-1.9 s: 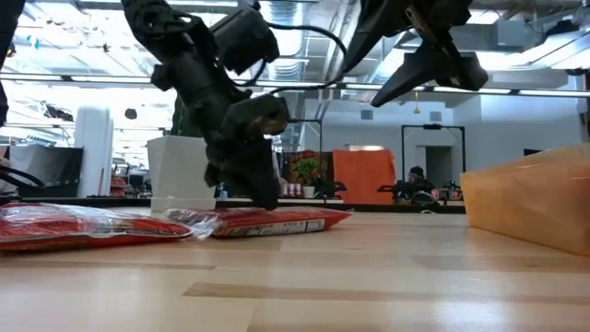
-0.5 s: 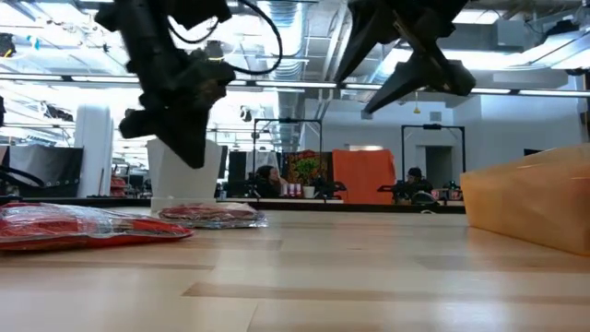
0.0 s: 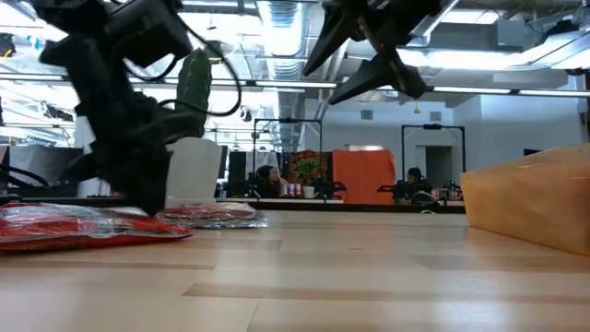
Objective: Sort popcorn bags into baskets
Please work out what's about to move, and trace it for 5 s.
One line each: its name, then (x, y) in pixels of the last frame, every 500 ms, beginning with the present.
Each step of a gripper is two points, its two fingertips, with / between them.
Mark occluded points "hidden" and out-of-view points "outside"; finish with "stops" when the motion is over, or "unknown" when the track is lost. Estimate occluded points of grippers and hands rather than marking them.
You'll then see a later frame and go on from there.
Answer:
red popcorn bag: (212, 216) (219, 216) (233, 212) (246, 209) (260, 206) (260, 206) (263, 203) (292, 173) (383, 114) (540, 98) (580, 113)
robot's left gripper: (178, 210)/(178, 210) (190, 193)/(190, 193) (209, 184)/(209, 184) (190, 230)/(190, 230) (200, 244)/(200, 244) (199, 244)/(199, 244) (202, 243)/(202, 243) (222, 199)/(222, 199) (218, 86)/(218, 86) (185, 100)/(185, 100) (184, 100)/(184, 100)
robot's right gripper: (307, 74)/(332, 103) (305, 83)/(329, 109) (304, 81)/(328, 108) (284, 110)/(309, 137) (272, 154)/(295, 176) (267, 169)/(289, 191) (255, 190)/(276, 213) (265, 176)/(268, 179) (388, 93)/(388, 95) outside outside

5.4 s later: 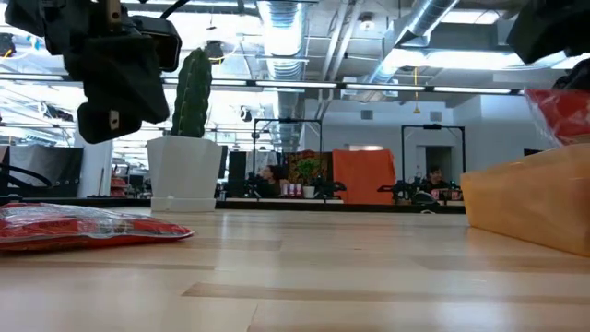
red popcorn bag: (581, 127) (576, 148) (572, 170) stops
red popcorn bag: (81, 227) (81, 227) (81, 227) (132, 229) (217, 227) (240, 223) (248, 220) (248, 219) (263, 187) (308, 147) (451, 124)
robot's left gripper: (181, 109)/(181, 107) (120, 115)/(120, 115) (58, 183)/(58, 183) (80, 254)/(80, 254) (170, 249)/(170, 249) (185, 248)/(185, 248) (196, 246)/(196, 246) (202, 243)/(202, 243) (215, 230)/(215, 230) (228, 67)/(229, 67) (214, 37)/(214, 37)
robot's right gripper: outside (576, 111)/(553, 135) (429, 49)/(427, 80) (327, 80)/(335, 119) (259, 163)/(276, 196) (254, 188)/(272, 217) (264, 201)/(280, 229) (256, 198)/(270, 227) (271, 213)/(272, 216) (304, 126)/(305, 127) (478, 93)/(477, 94)

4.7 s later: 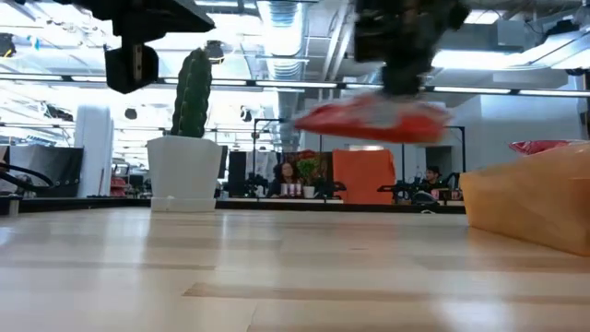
red popcorn bag: (374, 119) (502, 127) (532, 153) (538, 178) (540, 186) stops
robot's left gripper: (222, 21)/(222, 21) (210, 48)/(210, 48) (209, 48)/(209, 48) (212, 56)/(212, 56) outside outside (126, 8)/(126, 8) (143, 59)/(143, 59) (142, 60)/(142, 60) (115, 45)/(115, 45) (109, 56)/(109, 56)
robot's right gripper: (372, 104)/(372, 105) (509, 97)/(508, 98) (548, 126)/(544, 129) (552, 124)/(534, 139) outside/(498, 26) outside outside/(472, 20) (480, 17)/(463, 43) (482, 16)/(464, 43) (476, 40)/(460, 64) (475, 73)/(460, 93)

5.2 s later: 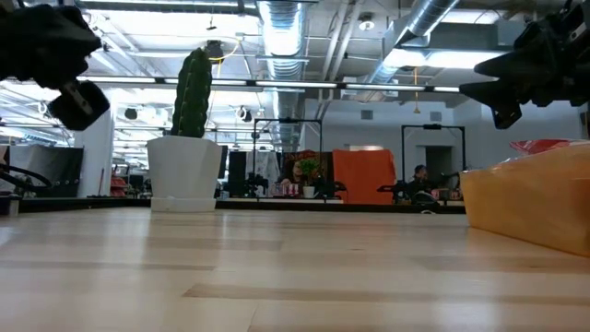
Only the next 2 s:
robot's left gripper: (105, 40)/(105, 40) (104, 57)/(104, 57) stops

